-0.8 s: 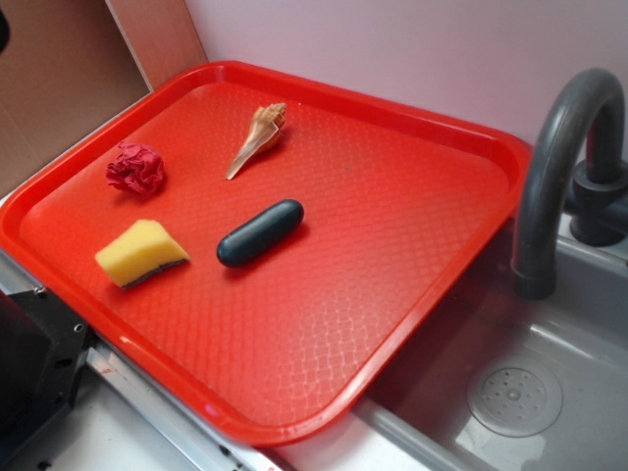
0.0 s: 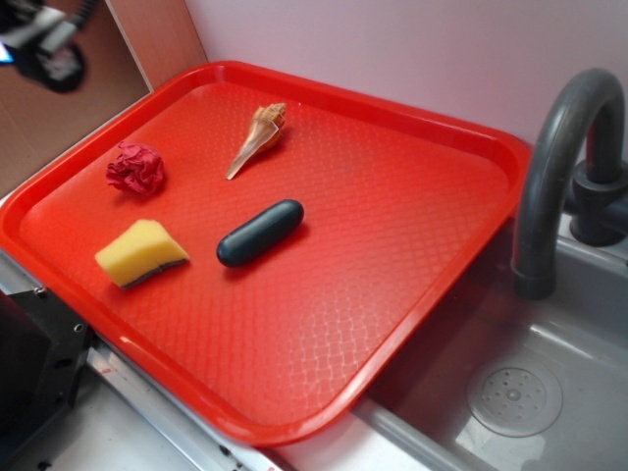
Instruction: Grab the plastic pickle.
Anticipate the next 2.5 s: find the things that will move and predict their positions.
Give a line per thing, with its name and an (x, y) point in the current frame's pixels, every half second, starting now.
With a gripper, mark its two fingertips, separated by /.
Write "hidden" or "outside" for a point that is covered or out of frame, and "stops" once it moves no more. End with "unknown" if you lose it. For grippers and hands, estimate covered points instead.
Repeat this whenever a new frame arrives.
dark green plastic pickle: (260, 233) (260, 233) (260, 233) (260, 233) (260, 233) (230, 197)
robot's right gripper: (27, 65)/(77, 86) (182, 133)/(234, 162) (241, 186)/(288, 220) (257, 224)/(299, 257) (266, 240)/(295, 263) (238, 230)/(266, 250)

